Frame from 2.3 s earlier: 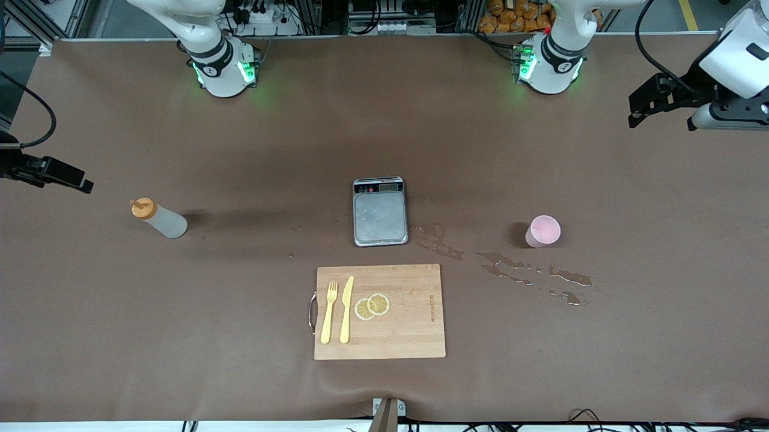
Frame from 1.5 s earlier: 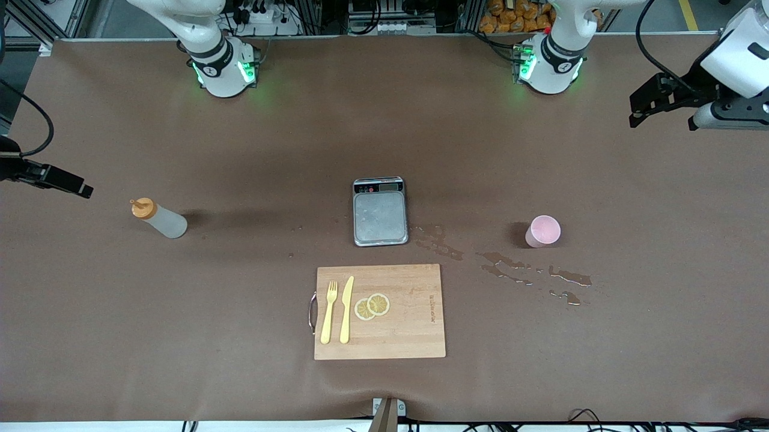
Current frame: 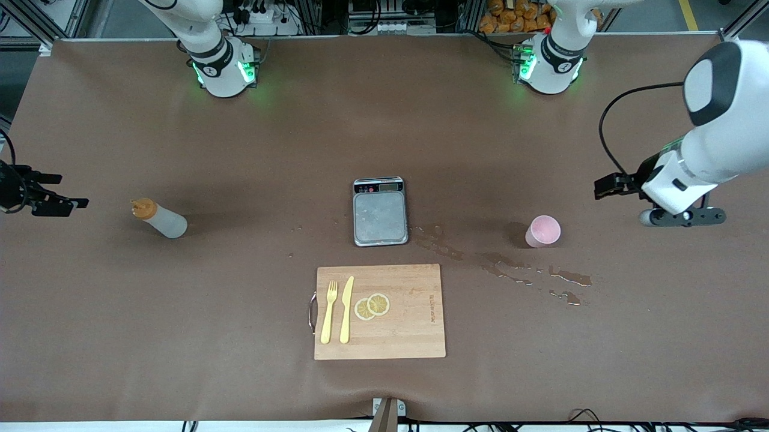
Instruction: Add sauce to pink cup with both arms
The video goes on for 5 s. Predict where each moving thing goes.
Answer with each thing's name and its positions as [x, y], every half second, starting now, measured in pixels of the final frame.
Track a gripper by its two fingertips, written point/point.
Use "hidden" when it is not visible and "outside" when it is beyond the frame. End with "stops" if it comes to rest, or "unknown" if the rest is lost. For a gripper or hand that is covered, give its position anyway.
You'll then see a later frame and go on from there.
sauce bottle with orange cap: [160, 218] [160, 218] [160, 218] [160, 218] [160, 218] [160, 218] [160, 217] [161, 218] [163, 219] [168, 221] [180, 215]
pink cup: [543, 232] [543, 232] [543, 232] [543, 232] [543, 231] [542, 229] [528, 225] [471, 210] [416, 196] [384, 192] [377, 202]
robot's left gripper: [599, 195]/[640, 194] [569, 213]/[605, 212] [551, 225]/[583, 225] [541, 228]/[573, 228] [543, 229]/[561, 230] [551, 234]/[553, 234] [540, 228]/[541, 228] [485, 210]/[487, 210] [426, 196]/[428, 196] [395, 191]/[396, 191] [385, 202]/[387, 201]
robot's right gripper: [60, 180]/[85, 202] [96, 191]/[109, 216] [118, 199]/[119, 228] [141, 200]/[144, 228] [151, 201]/[156, 229] [163, 201]/[169, 227] [167, 203]/[172, 222] [170, 206]/[173, 217] [173, 209]/[177, 221] [177, 210]/[183, 223] [188, 204]/[195, 217]

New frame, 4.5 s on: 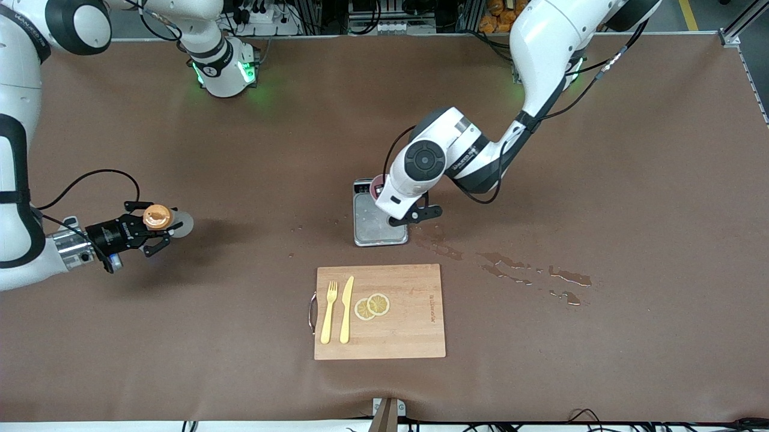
sauce bottle with orange cap: [168, 221] [180, 215] [192, 210] [208, 209] [225, 205] [248, 199] [268, 192] [281, 180] [292, 170] stops
pink cup: [384, 192] [377, 202] [375, 206] stops
robot's left gripper: [395, 191]/[396, 191] [385, 202]/[387, 201] [384, 207]/[385, 207] [383, 208]/[384, 208] [374, 210]/[391, 206] [369, 207]/[402, 200] [419, 220]/[455, 211] [549, 227]/[591, 219] [594, 203]/[640, 199] [607, 184]/[656, 180] [616, 172]/[666, 169]
robot's right gripper: [177, 210]/[183, 223] [188, 204]/[195, 217] [199, 199]/[206, 213] [212, 196]/[219, 210] [227, 190]/[233, 205] [248, 184]/[251, 198] [263, 176]/[265, 190] [276, 167]/[276, 181] [282, 155]/[280, 168] stops

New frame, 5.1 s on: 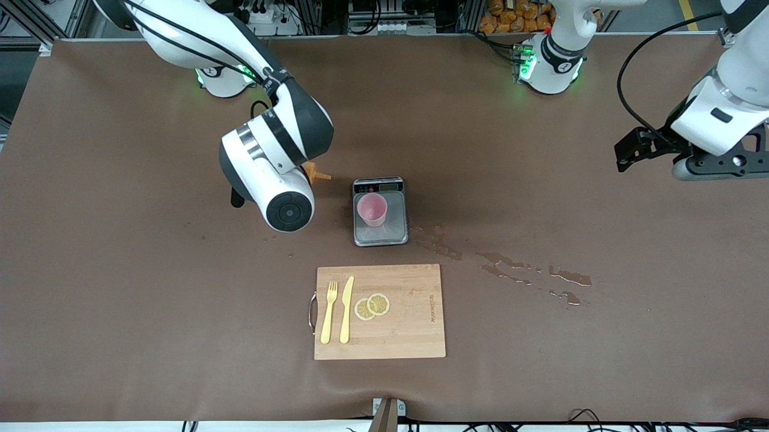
sauce bottle with orange cap: [290, 170] [277, 179] [264, 187] [209, 194] [161, 196] [149, 200] [145, 203] [142, 206] [148, 208] [158, 210] [165, 211]
robot's left gripper: [621, 168]/[673, 166] [630, 161]/[683, 160] [628, 159]/[681, 160] [629, 149]/[681, 152] [632, 150]/[685, 153] [634, 150]/[686, 153] [643, 152]/[695, 153] [643, 152]/[695, 153] [638, 152]/[690, 153] stops
robot's right gripper: [281, 156]/[279, 171] [277, 159]/[276, 174] [257, 169]/[259, 185] [209, 179]/[216, 195] [167, 182]/[177, 199] [158, 186]/[168, 202] [148, 191]/[157, 206] [150, 193]/[158, 208] [155, 195]/[163, 208] [165, 199]/[172, 211] [172, 199]/[179, 211]

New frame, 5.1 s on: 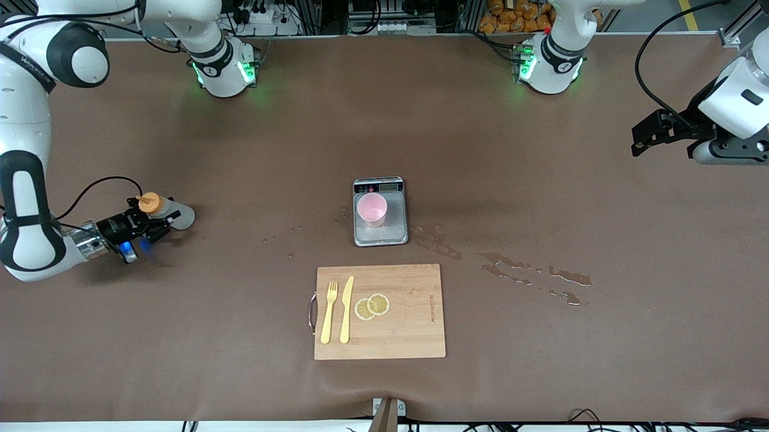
robot's right gripper: [173, 199]/[180, 211] [164, 195]/[178, 219] [139, 194]/[155, 222] [123, 193]/[143, 221] [114, 197]/[137, 225] [99, 196]/[125, 225] [98, 187]/[130, 212] [101, 179]/[135, 200] [108, 168]/[143, 188] [112, 175]/[149, 191] [50, 170]/[93, 177]

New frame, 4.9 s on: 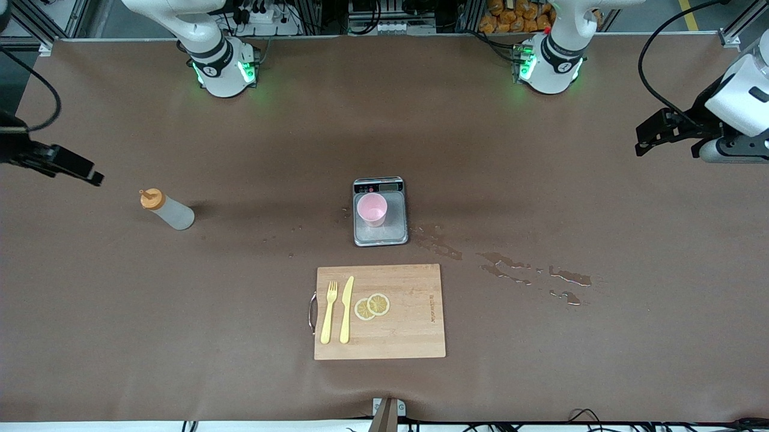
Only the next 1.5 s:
robot's right gripper: [59, 173]/[101, 181] [25, 151]/[69, 157] [27, 152]/[73, 157] [18, 156]/[66, 162]

